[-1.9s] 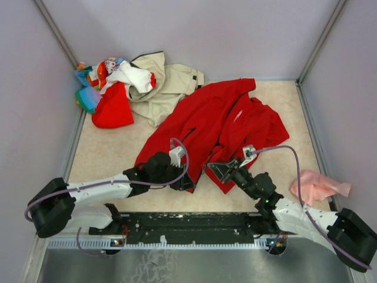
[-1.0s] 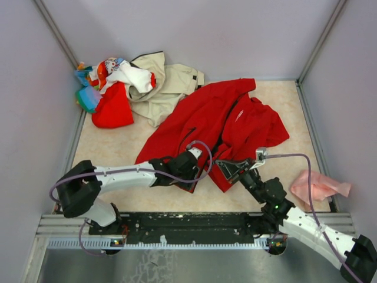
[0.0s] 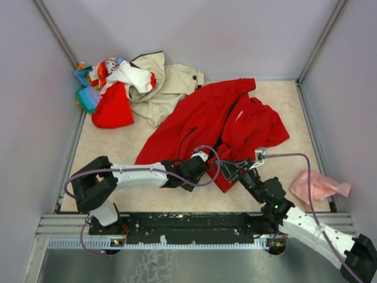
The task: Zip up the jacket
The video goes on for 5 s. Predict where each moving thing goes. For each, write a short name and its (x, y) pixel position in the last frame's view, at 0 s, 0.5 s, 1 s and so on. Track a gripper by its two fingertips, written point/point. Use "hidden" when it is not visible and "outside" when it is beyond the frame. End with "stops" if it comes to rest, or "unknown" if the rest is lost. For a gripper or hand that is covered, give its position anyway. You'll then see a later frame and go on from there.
robot's left gripper: (188, 183)/(192, 186) (196, 184)/(196, 184) (188, 185)/(188, 185) (191, 172)/(191, 172) (195, 164)/(195, 164) (196, 162)/(196, 162) (198, 164)/(198, 164) stops
robot's right gripper: (216, 160)/(216, 160) (216, 160)/(216, 160) (216, 162)/(216, 162) (214, 165)/(214, 165) (209, 170)/(209, 170) (205, 170)/(205, 170) stops

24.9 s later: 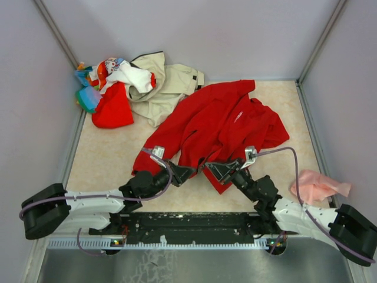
robot's left gripper: (196, 169)/(196, 169) (189, 176)/(192, 177) (188, 172)/(194, 176) (201, 172)/(203, 173) (203, 173)/(203, 173) (204, 176)/(204, 176) (202, 176)/(202, 176) (200, 180)/(200, 180) stops
robot's right gripper: (206, 162)/(206, 162) (208, 162)/(208, 162) (206, 162)/(206, 162) (206, 161)/(206, 161) (205, 161)/(205, 161) (206, 161)/(206, 161) (207, 162)/(207, 162) (206, 163)/(208, 162) (206, 171)/(211, 171) (199, 172)/(205, 172) (201, 168)/(205, 168)

